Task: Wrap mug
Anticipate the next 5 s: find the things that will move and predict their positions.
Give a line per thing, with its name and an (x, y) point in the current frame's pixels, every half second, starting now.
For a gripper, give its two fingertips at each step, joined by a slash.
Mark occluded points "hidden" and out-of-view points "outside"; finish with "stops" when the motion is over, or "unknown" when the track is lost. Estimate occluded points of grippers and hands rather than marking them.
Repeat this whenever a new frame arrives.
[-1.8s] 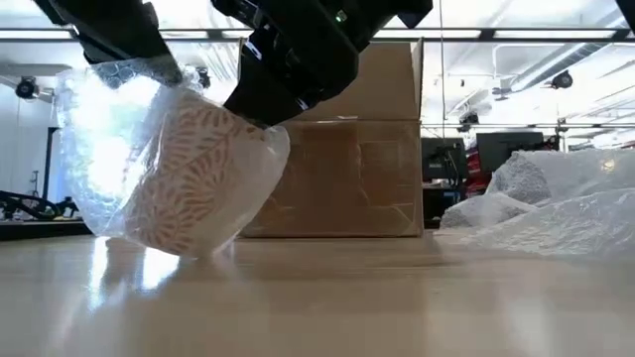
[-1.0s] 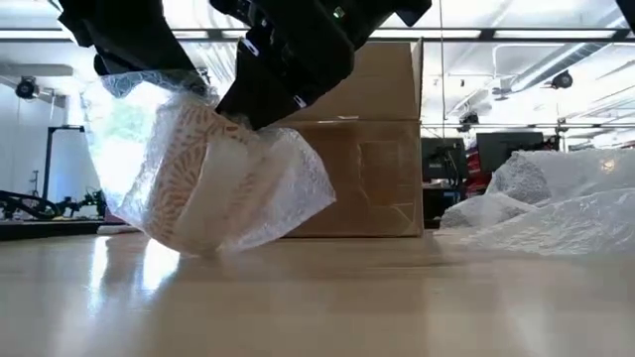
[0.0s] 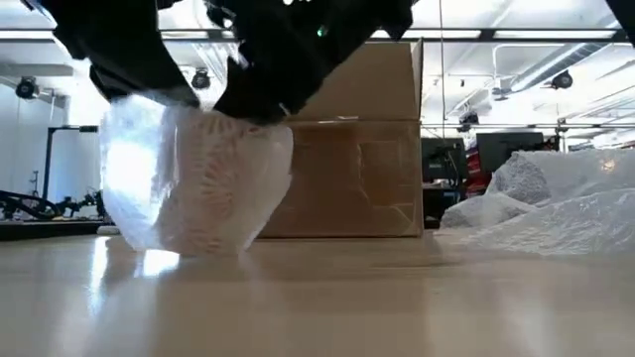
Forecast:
white mug with red leaf pattern: (212, 183) (215, 185) (214, 185) (215, 184) (214, 184) (213, 184) (211, 184) (208, 185) (205, 184) (179, 183) (149, 181)
clear bubble wrap sheet: (193, 176) (195, 173) (193, 173) (192, 172) (190, 173) (187, 175) (187, 175) (183, 178) (179, 178) (160, 176) (125, 175)
left gripper: (198, 109)/(189, 110) (184, 100)/(175, 101) (185, 104)/(175, 106) (175, 91)/(142, 92) (175, 84)/(124, 82) (190, 91)/(131, 84) (202, 111)/(149, 107) (200, 123)/(185, 124) (192, 122)/(179, 124) (184, 119)/(169, 124) (169, 118)/(151, 123)
right gripper: (206, 123)/(218, 131) (206, 123)/(217, 131) (203, 122)/(215, 130) (206, 122)/(218, 130) (207, 123)/(220, 131) (206, 125)/(219, 132) (206, 128)/(220, 134) (229, 103)/(237, 108) (242, 119)/(252, 122) (242, 147)/(253, 153) (225, 150)/(235, 154)

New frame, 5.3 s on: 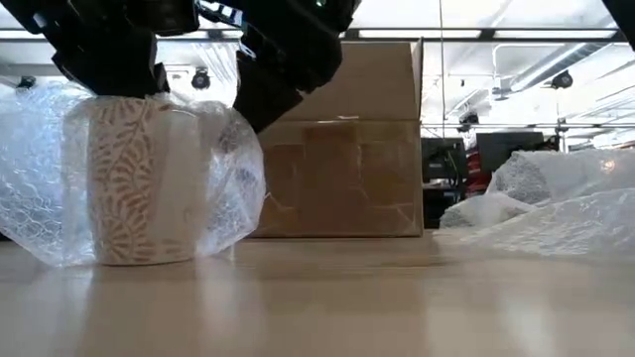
white mug with red leaf pattern: (145, 181) (145, 181) (144, 180) (142, 180) (137, 179) (133, 178) (128, 178) (112, 178) stops
clear bubble wrap sheet: (123, 174) (119, 174) (120, 174) (118, 174) (109, 175) (98, 175) (93, 174) (85, 172) stops
left gripper: (159, 119)/(137, 123) (192, 80)/(132, 76) (154, 124)/(129, 124) (152, 124)/(130, 125) (149, 122)/(129, 123) (146, 120)/(128, 122) (145, 119)/(127, 121) (142, 114)/(122, 116) (147, 100)/(110, 102) (145, 108)/(118, 110) (143, 110)/(119, 111)
right gripper: (222, 147)/(232, 151) (218, 140)/(228, 144) (222, 147)/(232, 151) (246, 159)/(253, 163) (236, 146)/(243, 151) (194, 109)/(202, 116) (180, 100)/(188, 108) (167, 101)/(175, 109) (171, 103)/(179, 111) (173, 106)/(181, 113) (165, 102)/(173, 110)

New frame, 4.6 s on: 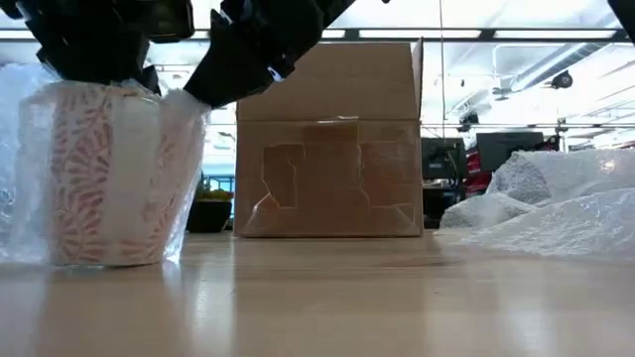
white mug with red leaf pattern: (113, 175) (108, 177) (105, 178) (106, 176) (105, 177) (103, 178) (101, 178) (100, 178) (107, 178) (106, 178) (94, 178)
clear bubble wrap sheet: (87, 167) (84, 169) (82, 171) (83, 168) (82, 171) (80, 170) (78, 170) (77, 172) (84, 176) (85, 178) (77, 176)
left gripper: (144, 111)/(121, 113) (143, 110)/(118, 110) (158, 98)/(121, 102) (145, 106)/(119, 109) (131, 116)/(111, 118) (143, 96)/(101, 99) (103, 99)/(96, 101) (48, 111)/(91, 109) (86, 117)/(104, 111) (93, 123)/(107, 119) (109, 96)/(94, 95)
right gripper: (174, 106)/(182, 114) (163, 101)/(171, 109) (159, 99)/(167, 107) (157, 100)/(165, 108) (153, 91)/(162, 98) (149, 96)/(157, 103) (148, 98)/(156, 106) (149, 98)/(157, 106) (149, 98)/(157, 106) (133, 96)/(141, 104) (116, 86)/(123, 94)

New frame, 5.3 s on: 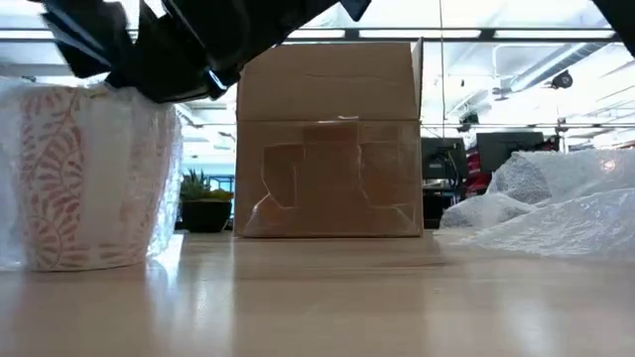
white mug with red leaf pattern: (85, 178) (85, 178) (64, 188) (48, 195) (51, 197) (56, 198) (56, 198) (56, 198) (51, 198) (34, 198) (30, 198)
clear bubble wrap sheet: (71, 176) (71, 174) (68, 168) (65, 160) (65, 165) (65, 179) (65, 173) (65, 187) (64, 193) (50, 181) (45, 174)
left gripper: (121, 75)/(83, 77) (62, 52)/(48, 55) (58, 66)/(71, 67) (58, 67)/(90, 67) (52, 71)/(84, 65) (41, 90)/(74, 77) (48, 27)/(67, 14) (26, 134)/(62, 125) (30, 155)/(64, 145) (34, 112)/(66, 104) (15, 23)/(32, 21)
right gripper: (106, 79)/(113, 86) (107, 78)/(114, 86) (109, 128)/(115, 136) (111, 169)/(117, 176) (118, 167)/(125, 174) (125, 164)/(132, 172) (132, 164)/(140, 172) (147, 157)/(156, 166) (149, 153)/(158, 161) (105, 155)/(113, 166) (102, 161)/(110, 172)

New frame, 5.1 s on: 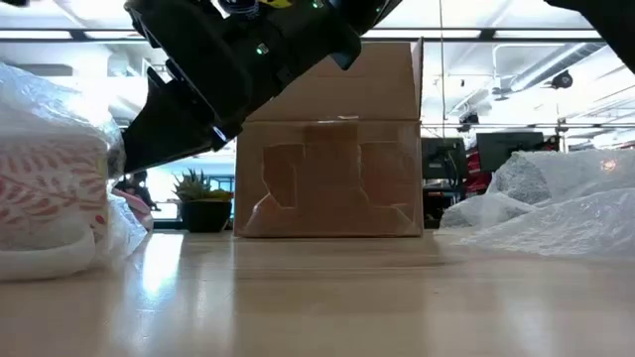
white mug with red leaf pattern: (30, 198) (40, 198) (43, 200) (46, 202) (48, 202) (48, 202) (48, 202) (48, 202) (48, 202) (52, 194) (33, 133)
clear bubble wrap sheet: (45, 174) (46, 174) (57, 160) (65, 148) (62, 146) (62, 146) (62, 146) (62, 146) (62, 146) (78, 152) (82, 120)
left gripper: (10, 5)/(24, 4) (12, 97)/(28, 84) (5, 62)/(15, 51) (0, 35)/(5, 25) outside outside outside outside outside (0, 89)/(10, 75) outside
right gripper: (102, 164)/(110, 175) (105, 162)/(113, 172) (124, 132)/(133, 142) (137, 95)/(147, 106) (151, 54)/(163, 65) (246, 126)/(254, 131) (234, 184)/(243, 190) (249, 209)/(259, 215) (273, 230)/(285, 236) (281, 237)/(293, 244) (286, 160)/(297, 168)

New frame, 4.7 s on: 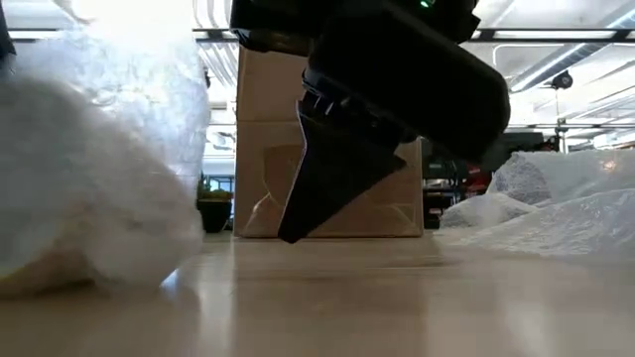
white mug with red leaf pattern: (55, 188) (19, 96) (71, 125) (137, 192) (137, 192) (129, 190) (171, 178) (278, 192) (282, 192) (275, 191) (244, 191)
clear bubble wrap sheet: (89, 157) (77, 96) (106, 125) (140, 178) (137, 177) (125, 180) (163, 176) (240, 196) (241, 196) (235, 194) (218, 187)
left gripper: (0, 89)/(10, 75) outside outside (158, 76)/(112, 68) (163, 128)/(139, 123) (149, 169)/(129, 164) (184, 183)/(164, 180) (190, 226)/(179, 224) (215, 164)/(154, 177) (201, 160)/(128, 170) (181, 187)/(109, 200)
right gripper: (279, 235)/(291, 242) (290, 110)/(301, 118) (318, 93)/(319, 95) (297, 144)/(288, 136) (187, 187)/(179, 175) (163, 145)/(154, 134) (233, 105)/(226, 96) (366, 171)/(347, 151) (363, 226)/(347, 199) (340, 245)/(337, 212) (306, 244)/(314, 201)

